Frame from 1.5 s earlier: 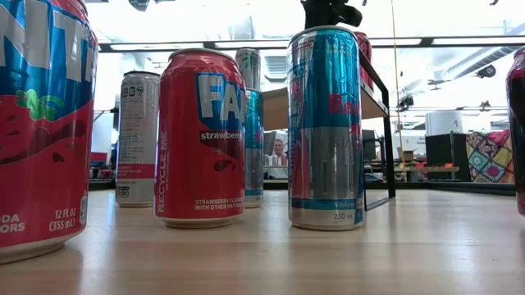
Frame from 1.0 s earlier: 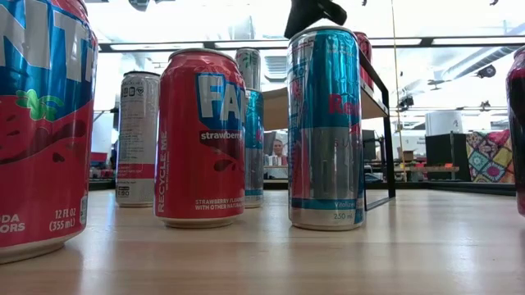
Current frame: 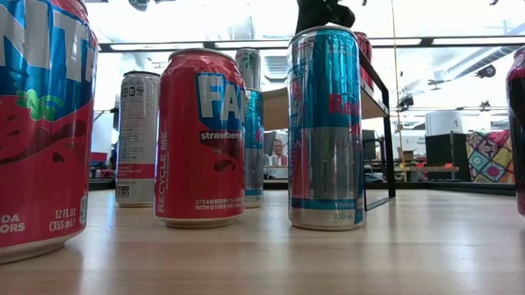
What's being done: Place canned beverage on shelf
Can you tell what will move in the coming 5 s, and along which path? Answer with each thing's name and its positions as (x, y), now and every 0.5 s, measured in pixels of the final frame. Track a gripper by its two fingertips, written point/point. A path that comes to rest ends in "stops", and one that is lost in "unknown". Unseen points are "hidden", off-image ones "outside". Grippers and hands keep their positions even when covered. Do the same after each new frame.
robot's left gripper: outside outside outside (281, 44)/(281, 44) (287, 60)/(287, 60) (286, 68)/(286, 68) (293, 67)/(293, 67) (289, 69)/(289, 69) (293, 65)/(293, 65) (293, 66)/(293, 66) (293, 73)/(293, 73)
robot's right gripper: (299, 42)/(299, 42) (292, 35)/(292, 35) (322, 44)/(322, 44) (324, 46)/(324, 46) (332, 57)/(332, 57) stops

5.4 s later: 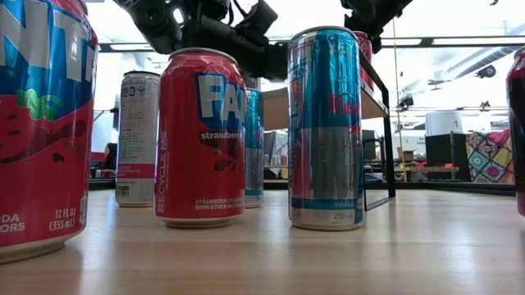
robot's left gripper: (294, 72)/(294, 72) (296, 70)/(296, 70) (290, 55)/(290, 55) (271, 18)/(271, 18) outside outside outside outside outside outside outside
robot's right gripper: (329, 54)/(329, 54) (318, 53)/(318, 53) (317, 33)/(317, 33) outside outside outside (294, 19)/(294, 19) (293, 27)/(293, 27) (299, 29)/(299, 29) (305, 32)/(305, 32) (304, 34)/(304, 34)

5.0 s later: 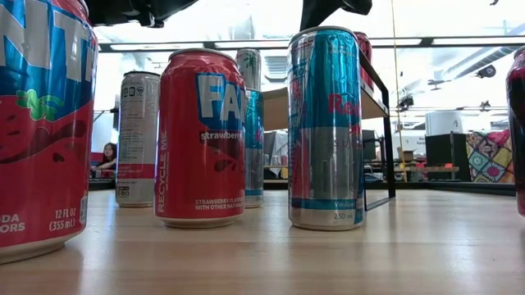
robot's left gripper: outside outside outside outside outside outside outside outside (163, 3)/(163, 3) (154, 8)/(154, 8) (155, 14)/(155, 14)
robot's right gripper: (304, 34)/(304, 34) (304, 35)/(304, 35) (303, 35)/(303, 35) (297, 3)/(297, 3) outside outside outside outside stops

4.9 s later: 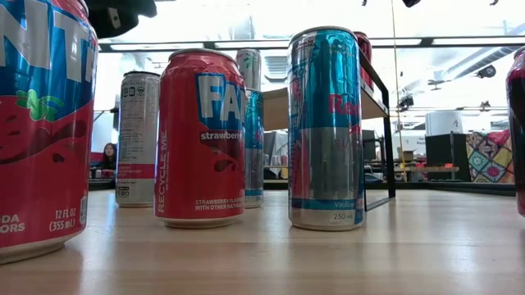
robot's left gripper: (155, 14)/(155, 14) (157, 16)/(157, 16) (80, 20)/(79, 17) outside outside outside outside outside outside outside outside

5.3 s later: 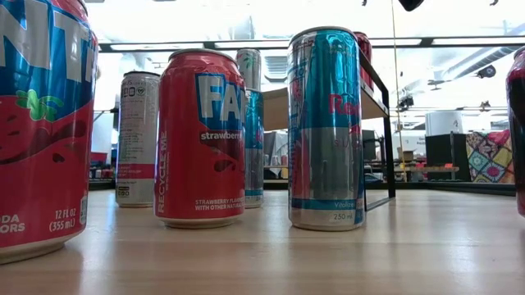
red strawberry Fanta can: hidden (135, 20) (189, 5) (211, 24) (215, 58) (221, 62) (226, 66) (229, 69) stops
robot's left gripper: (48, 9)/outside outside outside (211, 10)/(203, 3) (220, 47)/(206, 45) (226, 54)/(214, 50) (231, 63)/(218, 59) (237, 54)/(226, 50) (232, 6)/outside outside outside

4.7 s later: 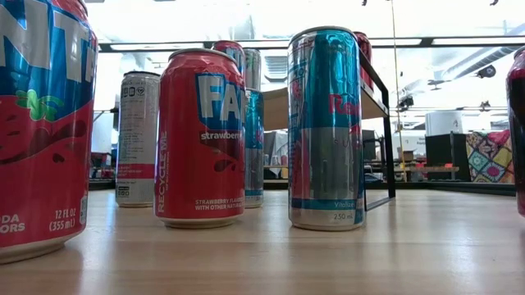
robot's left gripper: outside (190, 17)/outside (192, 38)/(193, 31) (204, 35)/(204, 34) (227, 44)/(227, 44) (234, 57)/(234, 57) (219, 54)/(219, 54) (210, 4)/(210, 4) (218, 6)/(218, 6) (219, 21)/(220, 19) (221, 43)/(227, 38)
robot's right gripper: outside outside outside outside outside outside outside outside outside (321, 2)/(321, 2) (321, 2)/(321, 2)

